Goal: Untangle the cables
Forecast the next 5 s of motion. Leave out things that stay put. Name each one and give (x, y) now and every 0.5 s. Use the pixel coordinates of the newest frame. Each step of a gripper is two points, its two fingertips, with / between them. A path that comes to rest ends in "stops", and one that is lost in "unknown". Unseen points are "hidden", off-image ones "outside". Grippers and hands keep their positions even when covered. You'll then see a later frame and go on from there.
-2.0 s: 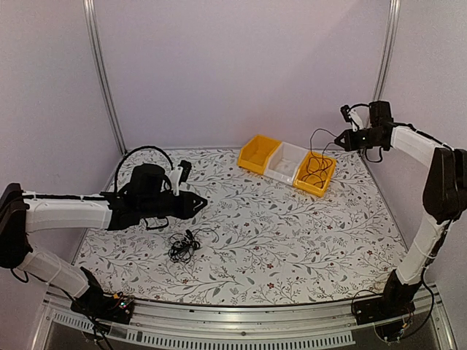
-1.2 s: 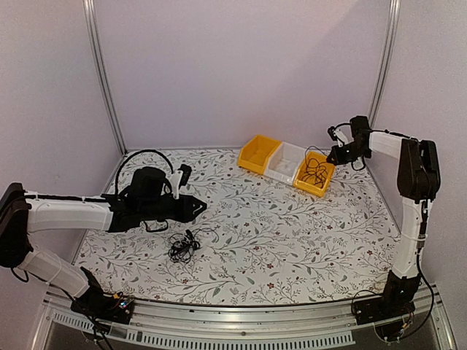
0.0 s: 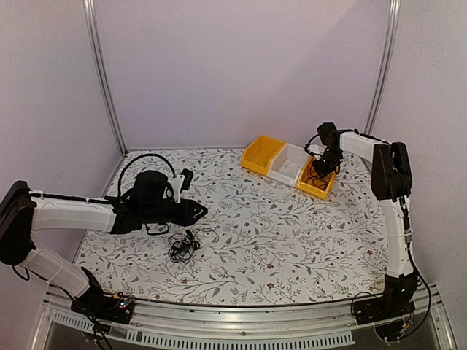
thick black cable: (184, 246) (184, 246) (184, 246) (184, 246) (184, 246) (184, 246) (184, 246) (186, 246) (194, 245) (207, 243) (209, 243)
thin black cable: (187, 246) (187, 246) (187, 246) (187, 246) (187, 246) (187, 246) (187, 246) (187, 247) (193, 247) (203, 248) (205, 247)
white cable: (185, 246) (185, 246) (185, 246) (185, 246) (185, 246) (185, 246) (185, 246) (186, 246) (193, 247) (203, 247) (205, 246)
white cable: (185, 246) (185, 246) (185, 246) (185, 246) (185, 246) (185, 246) (185, 246) (186, 246) (193, 247) (203, 247) (205, 246)
robot's left gripper: (201, 210)/(207, 211) (200, 208)/(206, 210) (185, 219)/(192, 220) (179, 229)/(186, 230) (170, 229)/(177, 229) (171, 243)/(179, 243) (176, 244)/(182, 244) (179, 246)/(182, 246) (181, 247)/(181, 247) (177, 243)/(177, 242) (173, 228)/(179, 228)
robot's right gripper: (321, 174)/(322, 173) (322, 175)/(331, 170) (323, 171)/(332, 165) (260, 204)/(262, 195) (207, 226)/(207, 221) (195, 241)/(195, 234) (188, 238)/(190, 232) (191, 239)/(193, 235) (192, 229)/(193, 226) (208, 235)/(210, 228) (224, 245)/(225, 236)

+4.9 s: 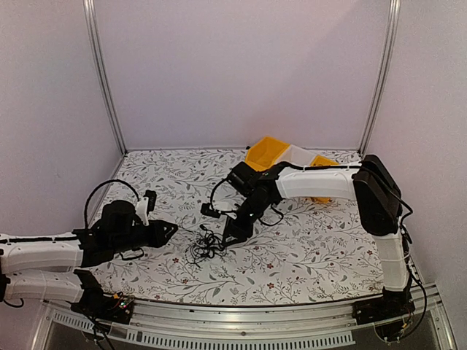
thick black cable: (209, 243) (209, 243) (211, 243) (211, 208) (219, 133) (245, 169) (294, 157) (282, 173) (279, 182) (274, 175) (281, 167)
thin black cable: (204, 247) (206, 248) (208, 248) (213, 237) (217, 238) (208, 236) stops
white cable: (204, 246) (206, 246) (208, 246) (211, 237) (212, 239) (205, 237) stops
white cable: (204, 246) (206, 246) (208, 246) (211, 237) (212, 239) (205, 237) stops
robot's left gripper: (172, 227)/(177, 228) (184, 239)/(190, 240) (193, 243)/(199, 244) (207, 241)/(207, 241) (200, 241)/(201, 241) (185, 230)/(192, 231) (181, 212)/(191, 214) (226, 171)/(240, 178) (265, 185)/(277, 194) (266, 193)/(267, 193) (248, 188)/(248, 188)
robot's right gripper: (224, 245)/(225, 236) (218, 240)/(220, 232) (217, 239)/(218, 238) (204, 187)/(204, 187) (230, 93)/(230, 92) (253, 147)/(253, 146) (306, 137)/(306, 137) (291, 155)/(292, 154) (279, 163)/(279, 163) (278, 150)/(278, 149) (307, 132)/(307, 132)

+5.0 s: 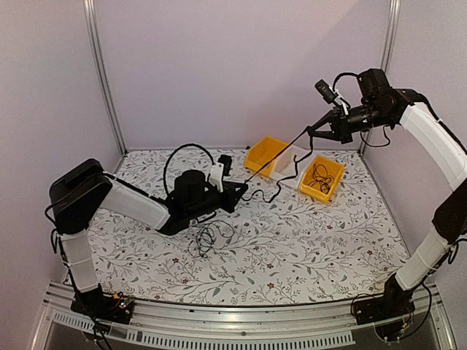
thick black cable: (282, 167) (269, 171) (308, 173) (334, 147) (336, 124) (333, 132) (329, 152) (325, 169) (322, 176) stops
robot's left gripper: (245, 186)/(245, 186) (214, 165)/(214, 165) (199, 168)/(209, 171) (199, 181)/(209, 183) (200, 182)/(210, 184) (199, 184)/(209, 187) (202, 189)/(211, 192) (203, 193)/(212, 195) (203, 194)/(212, 196) (194, 194)/(204, 196) (178, 219)/(189, 219)
robot's right gripper: (310, 132)/(310, 132) (315, 155)/(315, 155) (338, 119)/(338, 119) (351, 85)/(351, 85) (362, 56)/(363, 56) (367, 74)/(367, 74) (349, 121)/(350, 121) (340, 153)/(341, 153) (327, 171)/(327, 171) (329, 170)/(336, 166) (308, 174)/(314, 166)

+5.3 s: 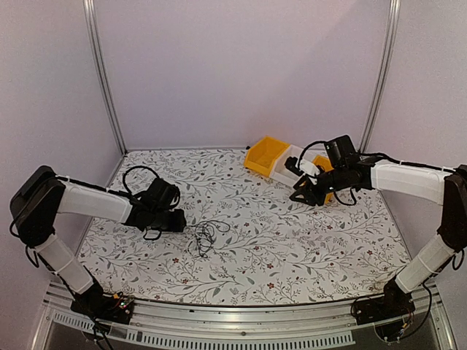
thin black cable: (206, 236) (206, 236) (207, 229) (215, 223) (218, 225) (218, 228) (220, 230) stops
white cable: (204, 237) (204, 237) (204, 225) (207, 215) (209, 213) (211, 214) (209, 197) (219, 139) (347, 55) (319, 92) (305, 111)
white cable: (204, 237) (204, 237) (206, 231) (212, 225) (215, 225) stops
robot's left gripper: (175, 223)/(185, 223) (181, 216)/(186, 217) (189, 203)/(190, 203) (197, 177)/(198, 177) (195, 177)/(195, 177) (194, 181)/(196, 182) (204, 185)/(213, 193) (233, 201)/(235, 202) (213, 210)/(215, 210) (206, 197)/(211, 197) (192, 177)/(198, 178)
robot's right gripper: (292, 197)/(296, 187) (291, 199)/(295, 189) (291, 202)/(294, 193) (256, 172)/(260, 159) (208, 194)/(210, 183) (202, 187)/(202, 187) (202, 163)/(202, 162) (219, 87)/(219, 87) outside (326, 51)/(326, 51) (322, 60)/(322, 60)

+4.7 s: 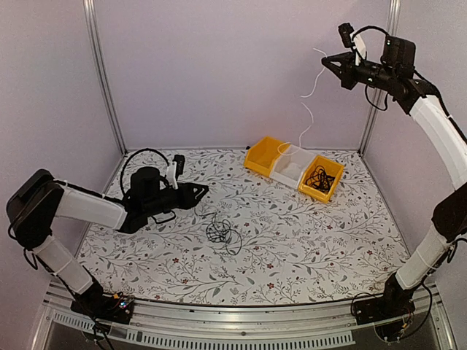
white cable: (306, 106) (304, 113) (301, 95) (299, 123) (294, 150) (291, 166) stops
white cable: (216, 227) (216, 227) (216, 227) (216, 227) (216, 227) (216, 227) (216, 227) (216, 227) (216, 227) (215, 225) (206, 206)
robot's left gripper: (202, 188)/(207, 189) (189, 177)/(196, 178) (184, 186)/(191, 186) (183, 187)/(190, 188) (183, 188)/(190, 189) (182, 192)/(190, 192) (180, 192)/(188, 193) (179, 211)/(187, 211) (190, 209)/(196, 208) (196, 214)/(200, 214) (196, 182)/(196, 182)
robot's right gripper: (323, 61)/(323, 61) (318, 63)/(319, 63) (309, 60)/(309, 60) (307, 82)/(307, 82) (302, 121)/(302, 121) (299, 152)/(299, 152) (301, 160)/(309, 157) (310, 143)/(319, 137) (303, 165)/(309, 160) (303, 166)/(308, 160) (291, 166)/(296, 159)

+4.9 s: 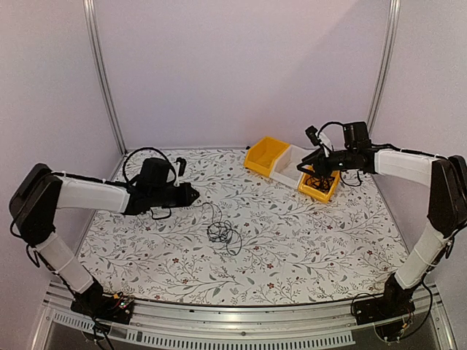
thin black cable: (223, 231) (212, 212) (215, 215) (218, 216) (219, 215) (219, 215) (221, 215) stops
white cable: (209, 218) (195, 159) (204, 168) (214, 173) (231, 153) (247, 134) (270, 112) (295, 89) (308, 115) (296, 146) (292, 162)
robot's left gripper: (197, 195)/(198, 195) (187, 147)/(188, 147) (200, 158)/(201, 158) (200, 157)/(208, 161) (219, 184)/(223, 185) (225, 180)/(225, 180) (208, 205)/(212, 205) (204, 200)/(210, 200) (201, 190)/(207, 190) (199, 196)/(205, 197) (198, 198)/(204, 198)
robot's right gripper: (297, 167)/(302, 161) (227, 154)/(232, 141) (214, 158)/(219, 144) (213, 159)/(213, 159) (212, 150)/(213, 150) (257, 99)/(257, 98) (311, 55)/(312, 55) (315, 61)/(315, 60) (309, 95)/(309, 95) (304, 129)/(304, 129) (302, 152)/(304, 151)

